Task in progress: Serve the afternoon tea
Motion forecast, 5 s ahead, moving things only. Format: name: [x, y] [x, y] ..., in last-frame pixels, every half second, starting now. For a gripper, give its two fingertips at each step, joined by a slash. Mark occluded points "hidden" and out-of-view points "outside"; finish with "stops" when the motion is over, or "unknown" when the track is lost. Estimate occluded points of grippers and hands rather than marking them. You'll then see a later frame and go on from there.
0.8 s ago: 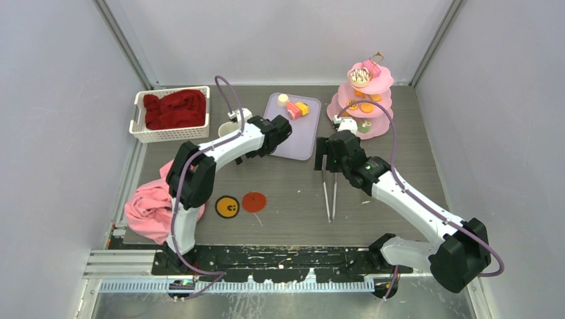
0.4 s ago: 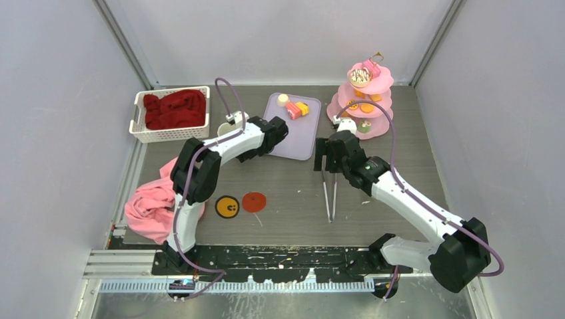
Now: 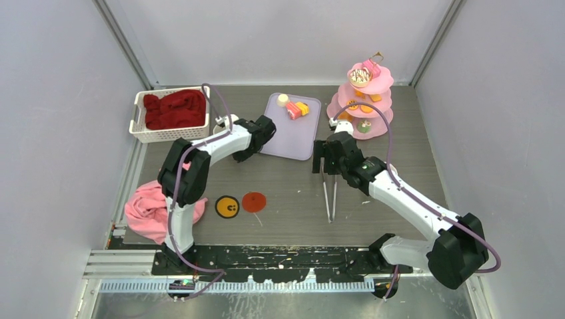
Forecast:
pink mug: [228, 136] [228, 137] [228, 167] [225, 185] [221, 194] stops
robot's left gripper: [235, 157]/[238, 155] [227, 168]/[230, 167] [222, 196]/[226, 196] [225, 210]/[229, 210] [219, 217]/[223, 217] [222, 219]/[226, 219] [217, 225]/[232, 223] [208, 226]/[233, 223] [200, 198]/[228, 198] [236, 176]/[265, 185] [242, 178]/[269, 186]
robot's right gripper: [314, 163]/[337, 162] [313, 163]/[335, 162] [309, 164]/[331, 163] [308, 167]/[329, 165] [309, 167]/[331, 165] [313, 169]/[335, 168] [322, 167]/[345, 167] [348, 156]/[377, 162] [369, 165]/[395, 179] [365, 178]/[388, 192] [368, 187]/[381, 196]

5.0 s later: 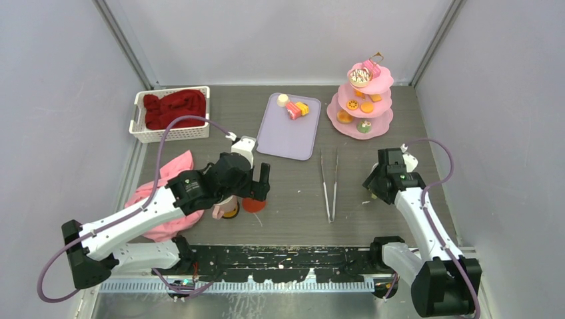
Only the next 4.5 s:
yellow-green mug: [382, 176] [386, 169] [285, 166] [261, 191] [252, 192] stops
robot's left gripper: [242, 178]/[269, 186] [220, 169]/[249, 177] [183, 164]/[212, 158] [177, 176]/[204, 167] [178, 179]/[205, 169] [179, 180]/[206, 171] [180, 180]/[207, 171] [191, 163]/[218, 154] [190, 148]/[217, 141] [189, 156]/[216, 150]
robot's right gripper: [369, 187]/[381, 196] [377, 180]/[381, 182] [291, 179]/[295, 177] [271, 200]/[274, 197] [263, 203]/[266, 199] [261, 206]/[265, 204] [257, 207]/[270, 197] [275, 157]/[301, 150] [334, 130]/[364, 137] [350, 134]/[379, 143]

